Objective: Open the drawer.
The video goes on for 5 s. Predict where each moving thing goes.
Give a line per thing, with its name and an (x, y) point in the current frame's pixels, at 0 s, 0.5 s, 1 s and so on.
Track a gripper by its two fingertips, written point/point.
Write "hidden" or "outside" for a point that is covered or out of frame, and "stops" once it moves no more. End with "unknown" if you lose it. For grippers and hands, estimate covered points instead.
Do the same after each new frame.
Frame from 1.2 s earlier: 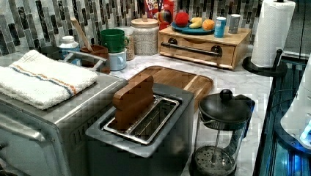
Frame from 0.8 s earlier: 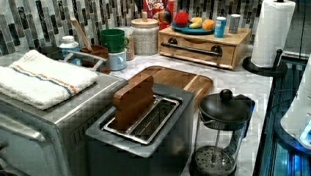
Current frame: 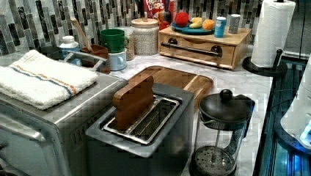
black two-finger robot gripper: (142, 16)/(166, 11) (155, 24)/(171, 19) (167, 30)/(181, 24) (178, 29)/(191, 22) (184, 25)/(197, 18) (183, 27)/(196, 20) (183, 31)/(194, 23) (183, 35)/(193, 26) (172, 33)/(182, 25) (177, 47)/(186, 38) (180, 53)/(189, 45)

